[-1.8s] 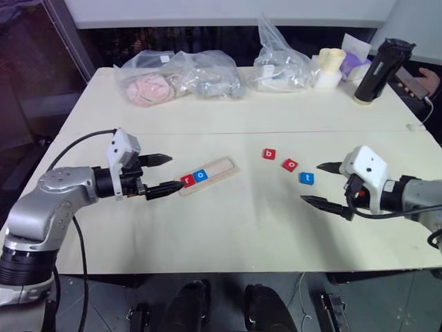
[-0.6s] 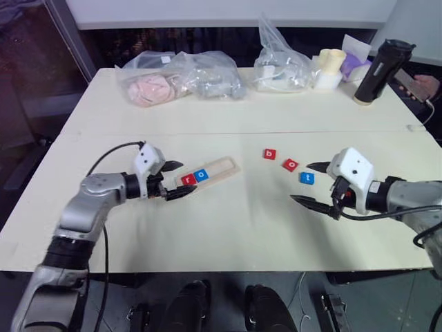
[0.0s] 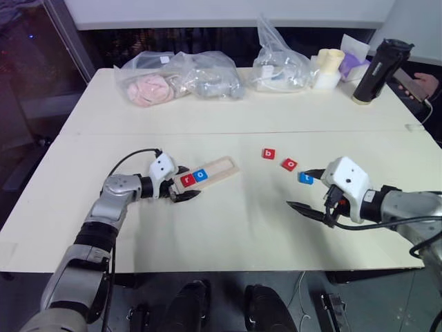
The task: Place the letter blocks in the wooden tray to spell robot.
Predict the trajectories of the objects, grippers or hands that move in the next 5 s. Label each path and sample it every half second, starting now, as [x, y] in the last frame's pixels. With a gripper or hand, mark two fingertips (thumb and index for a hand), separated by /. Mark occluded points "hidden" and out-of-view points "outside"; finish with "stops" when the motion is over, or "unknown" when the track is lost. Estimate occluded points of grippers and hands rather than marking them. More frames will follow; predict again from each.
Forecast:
wooden tray: [207, 176] [206, 176] [206, 176] [205, 178] [226, 204] [242, 221] [245, 225] [243, 224] [244, 225] [242, 224] [240, 224]
red letter r block: [188, 180] [187, 180] [187, 181] [186, 183] [205, 206] [220, 220] [223, 222] [221, 223] [221, 223] [219, 223] [216, 223]
blue letter o block: [200, 175] [200, 175] [199, 176] [199, 178] [220, 203] [235, 219] [238, 221] [237, 221] [236, 221] [234, 221] [231, 221]
smartphone: [409, 84] [406, 85] [405, 85] [403, 86] [405, 86] [406, 86] [405, 86] [404, 85] [403, 85] [400, 83] [396, 81]
left gripper: [190, 169]/[202, 191] [188, 171]/[200, 192] [187, 172]/[199, 193] [186, 174]/[197, 192] [207, 196]/[213, 219] [223, 209]/[227, 236] [226, 211]/[229, 241] [212, 210]/[214, 242] [187, 201]/[190, 234] [185, 193]/[190, 225] [187, 186]/[195, 218]
right gripper: [303, 172]/[286, 202] [303, 172]/[285, 201] [302, 172]/[285, 201] [302, 172]/[284, 201] [299, 173]/[282, 202] [298, 174]/[281, 204] [297, 174]/[280, 204] [294, 172]/[278, 202] [286, 144]/[261, 161] [279, 143]/[251, 153] [273, 149]/[242, 156]
human hand: [414, 74]/[400, 87] [411, 80]/[399, 89] [409, 82]/[398, 90] [407, 81]/[398, 91] [408, 80]/[399, 91] [410, 81]/[400, 91] [410, 81]/[399, 90] [409, 78]/[398, 89] [408, 80]/[397, 89] [405, 78]/[395, 87] [402, 75]/[392, 86]

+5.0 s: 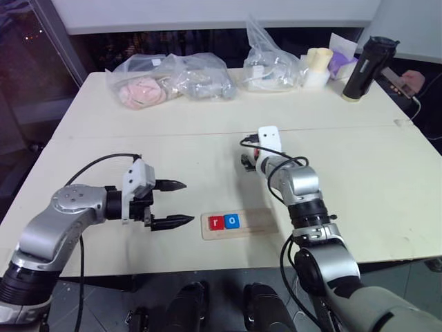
red letter b block: [261, 152] [259, 151] [271, 155] [294, 186] [302, 207] [303, 209] [305, 211] [288, 213] [264, 217] [253, 219] [251, 220]
smartphone: [396, 81] [394, 80] [394, 79] [396, 79] [399, 79] [400, 81] [401, 83] [403, 84] [406, 85] stops
left gripper: [187, 186]/[195, 218] [189, 184]/[198, 215] [192, 186]/[201, 217] [196, 190]/[203, 221] stops
right gripper: [273, 149]/[242, 156] [267, 150]/[248, 154] [278, 153]/[264, 158] [300, 182]/[287, 188] [306, 201]/[295, 210] [304, 202]/[297, 216] [302, 203]/[300, 223] [286, 206]/[286, 222] [262, 209]/[262, 225] [250, 211]/[251, 227] [246, 207]/[248, 235]
human hand: [402, 75]/[392, 86] [400, 77]/[386, 85] [399, 78]/[390, 84] [402, 73]/[390, 83] [404, 73]/[389, 83] [406, 76]/[392, 85] [407, 79]/[395, 87] [408, 80]/[397, 88] [410, 81]/[401, 89] stops

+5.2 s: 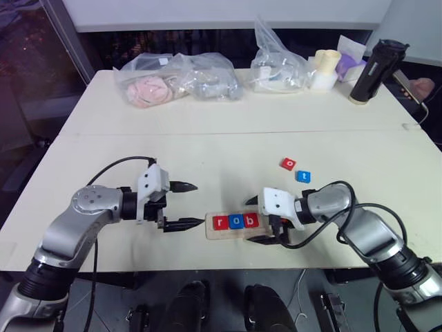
red letter o block: [288, 164] hidden hidden hidden hidden [301, 171] [311, 210] [314, 222] [317, 223] [315, 222] [293, 216]
smartphone: [407, 85] [405, 85] [405, 84] [401, 82] [394, 83] [397, 81] [394, 82] [401, 83] [407, 88] stops
right gripper: [244, 204]/[246, 239] [269, 143]/[253, 168] [286, 144]/[265, 157] [287, 153]/[268, 160] [286, 158]/[271, 162] [306, 167]/[291, 172] [316, 203]/[300, 212] [320, 191]/[294, 212] [319, 203]/[318, 236] [315, 213]/[314, 231] [292, 209]/[292, 225]
human hand: [410, 81]/[402, 90] [409, 81]/[401, 89] [408, 77]/[398, 87] [402, 73]/[392, 83] [399, 69]/[388, 86] [400, 74]/[388, 85] [400, 78]/[389, 87] [404, 77]/[396, 88] [408, 80]/[404, 91] [408, 79]/[402, 91] [409, 76]/[400, 90]

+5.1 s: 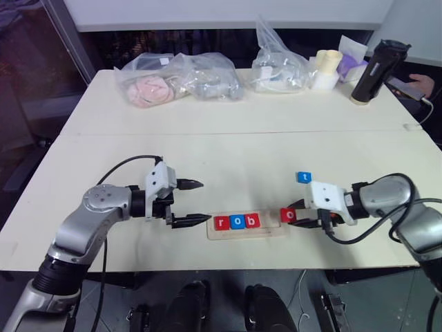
red letter o block: [288, 215] [273, 220] [268, 221] [267, 221] [266, 220] [266, 216] [265, 217] [264, 217] [261, 218] stops
right gripper: [287, 207]/[287, 223] [271, 212]/[273, 228] [265, 208]/[268, 232] [264, 202]/[268, 236] [264, 197]/[267, 230] [260, 193]/[261, 225] [263, 190]/[265, 222] [267, 187]/[269, 218] [266, 186]/[267, 217] [281, 173]/[273, 198] [314, 152]/[288, 162]

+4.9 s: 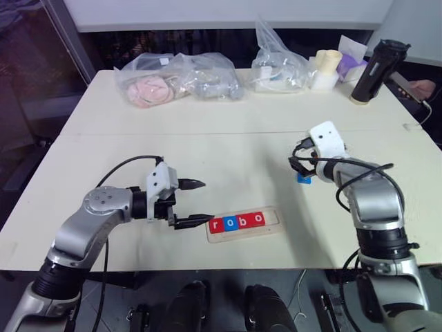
blue letter t block: [304, 177] [301, 176] [300, 174] [307, 207] [303, 215] [302, 215] [292, 217] [281, 218] [274, 218] stops
right gripper: [314, 147]/[289, 158] [314, 172]/[286, 178] [308, 173]/[294, 176] [313, 203]/[299, 210] [313, 205]/[290, 221] [306, 205]/[303, 236] [293, 207]/[292, 232] [279, 209]/[281, 228] [271, 208]/[274, 228] [268, 205]/[273, 233] [265, 203]/[272, 235]

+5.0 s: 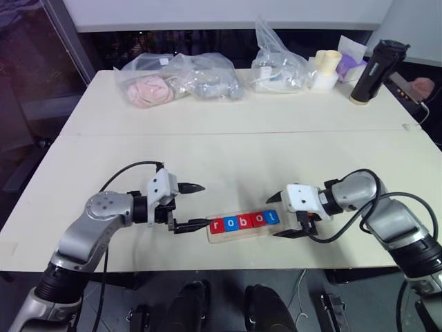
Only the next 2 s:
right gripper: [265, 203]/[272, 235] [257, 191]/[261, 223] [256, 182]/[258, 214] [261, 183]/[264, 215] [266, 182]/[269, 214]

